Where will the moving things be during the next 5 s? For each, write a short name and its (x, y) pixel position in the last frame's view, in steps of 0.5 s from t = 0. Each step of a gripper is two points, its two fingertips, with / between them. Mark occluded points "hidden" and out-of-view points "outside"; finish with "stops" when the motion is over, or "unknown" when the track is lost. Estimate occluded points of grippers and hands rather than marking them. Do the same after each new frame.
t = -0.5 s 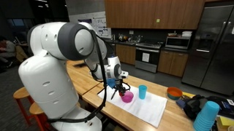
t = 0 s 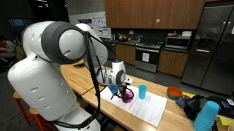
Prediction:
small red toy fruit: (125, 100) (124, 92) (124, 85) (124, 87) (124, 89) (123, 91) (124, 93) (125, 93) (125, 96) stops
gripper: (126, 102)/(123, 99) (127, 95)/(125, 92) (126, 87)/(123, 84) (126, 88)/(123, 86) (126, 90)/(123, 87) (124, 93)/(122, 90) (125, 94)/(123, 91) (126, 95)/(124, 92) (126, 95)/(124, 92) (125, 95)/(122, 90) (125, 95)/(122, 90)

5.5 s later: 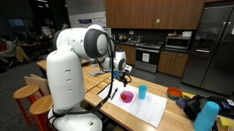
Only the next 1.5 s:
gripper: (124, 90)/(120, 85) (131, 75)/(126, 72) (132, 73)/(127, 70) (125, 74)/(121, 70)

